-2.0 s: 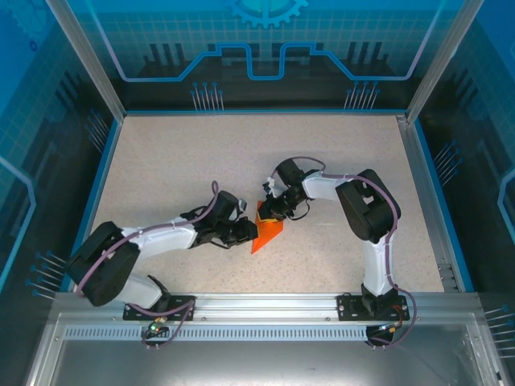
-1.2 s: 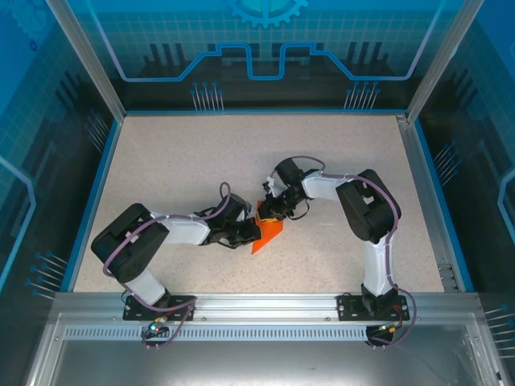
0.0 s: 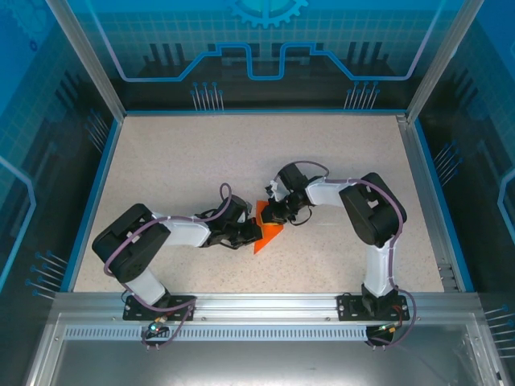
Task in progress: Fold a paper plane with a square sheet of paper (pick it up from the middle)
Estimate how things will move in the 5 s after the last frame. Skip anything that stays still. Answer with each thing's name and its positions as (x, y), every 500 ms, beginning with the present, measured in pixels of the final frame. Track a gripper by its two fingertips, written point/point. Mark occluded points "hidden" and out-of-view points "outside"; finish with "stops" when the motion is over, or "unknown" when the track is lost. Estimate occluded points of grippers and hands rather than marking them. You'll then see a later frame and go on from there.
robot's right gripper: (262, 223)/(264, 223) (267, 212)/(269, 212) (274, 196)/(276, 197) (280, 184)/(282, 185) (267, 211)/(268, 211) (266, 225)/(267, 225) (266, 231)/(267, 231) (267, 230)/(267, 230) (270, 220)/(271, 220) (268, 217)/(269, 217) (265, 222)/(267, 222)

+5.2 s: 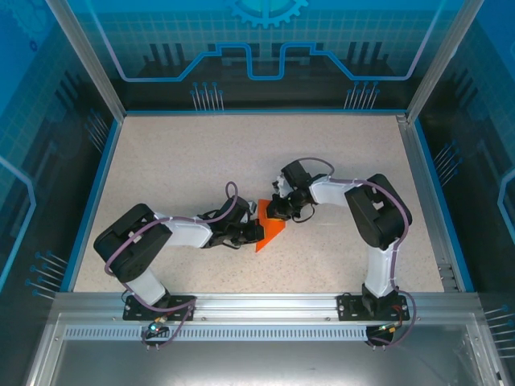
robot's left gripper: (261, 238)/(261, 238) (261, 238)/(261, 238) (261, 238)/(261, 238) (261, 237)/(261, 237) (253, 232)/(257, 231) (265, 234)/(269, 232) (261, 240)/(264, 238) (257, 242)/(261, 240) (257, 248)/(262, 246) (253, 253)/(258, 251) (246, 249)/(250, 248)
robot's right gripper: (268, 218)/(269, 218) (272, 203)/(273, 204) (275, 187)/(277, 188) (268, 215)/(269, 215) stops

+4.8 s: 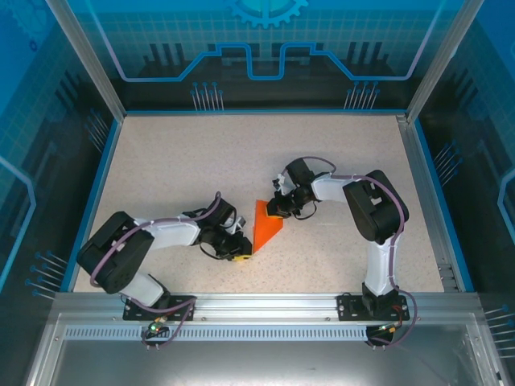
robot's left gripper: (247, 257)/(252, 256) (246, 228)/(254, 226) (249, 229)/(258, 227) (249, 230)/(257, 229) (250, 232)/(257, 231) stops
robot's right gripper: (267, 216)/(268, 216) (270, 204)/(276, 205) (282, 219)/(290, 221) (279, 222)/(287, 225) (279, 223)/(286, 226) (279, 223)/(286, 226) (280, 223)/(285, 226) (281, 223)/(285, 226) (278, 223)/(284, 226) stops

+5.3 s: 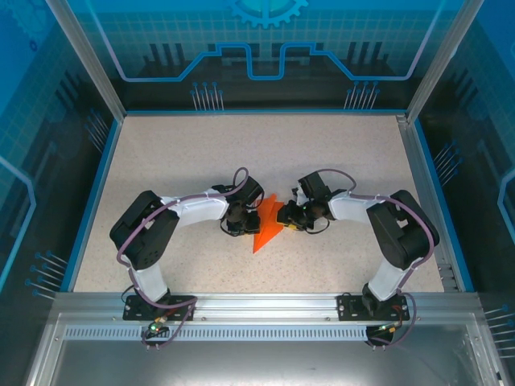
folded orange paper: (267, 221) (267, 221) (267, 221) (266, 220) (266, 220) (265, 219) (266, 218) (275, 218) (283, 218) (272, 224) (262, 229)
robot's left gripper: (250, 233)/(255, 233) (250, 233)/(255, 233) (250, 233)/(255, 233) (250, 233)/(255, 233) (250, 233)/(255, 233) (250, 233)/(255, 233) (250, 232)/(255, 232) (223, 220)/(234, 217) (196, 224)/(210, 217) (191, 230)/(206, 221) (208, 233)/(225, 224)
robot's right gripper: (278, 221)/(285, 225) (277, 222)/(284, 225) (276, 221)/(284, 225) (272, 219)/(279, 223) (268, 217)/(274, 221) (262, 215)/(269, 219) (262, 215)/(263, 216) (279, 197)/(279, 197) (290, 210)/(291, 210) (254, 229)/(265, 223) (261, 211)/(279, 209)

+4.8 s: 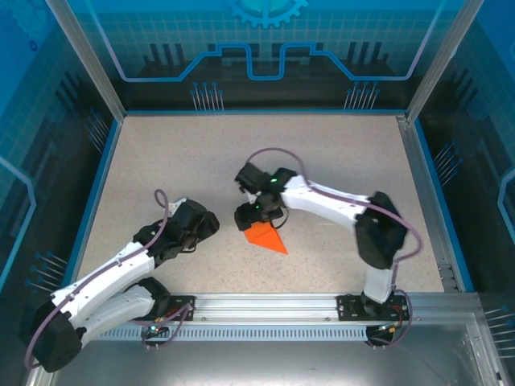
folded orange paper: (262, 229) (262, 229) (264, 228) (268, 227) stops
robot's left gripper: (195, 231)/(212, 221) (223, 235)/(239, 226) (229, 232)/(245, 224) (231, 233)/(246, 224) (234, 232)/(248, 224) (235, 232)/(250, 224) (239, 231)/(254, 224) (248, 232)/(260, 225) (253, 232)/(265, 225) (257, 231)/(267, 223) (263, 228)/(270, 222)
robot's right gripper: (244, 225)/(265, 218) (263, 214)/(275, 215) (262, 212)/(265, 212) (276, 209)/(284, 213) (272, 221)/(274, 221) (273, 236)/(275, 236) (279, 237)/(281, 237) stops

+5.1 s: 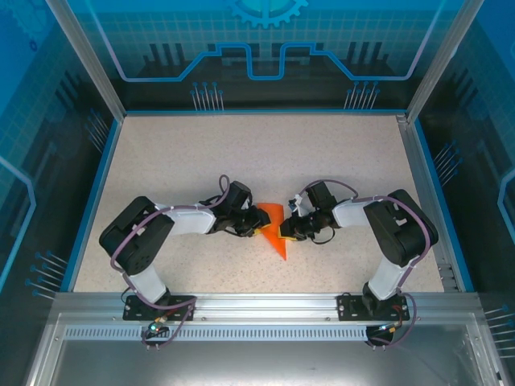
folded orange paper: (272, 227) (270, 225) (269, 224) (267, 222) (265, 221) (263, 220) stops
robot's left gripper: (264, 228)/(269, 224) (263, 226)/(263, 226) (258, 224)/(258, 224) (258, 224)/(258, 224) (258, 224)/(258, 224) (258, 223)/(258, 223) (246, 219)/(255, 212) (231, 218)/(242, 209) (237, 220)/(248, 211) (248, 221)/(257, 215) (258, 219)/(266, 212)
robot's right gripper: (278, 235)/(281, 236) (283, 228)/(288, 228) (271, 241)/(279, 234) (267, 251)/(275, 240) (266, 244)/(272, 235) (268, 238)/(270, 235) (268, 236)/(268, 236) (267, 231)/(267, 231) stops

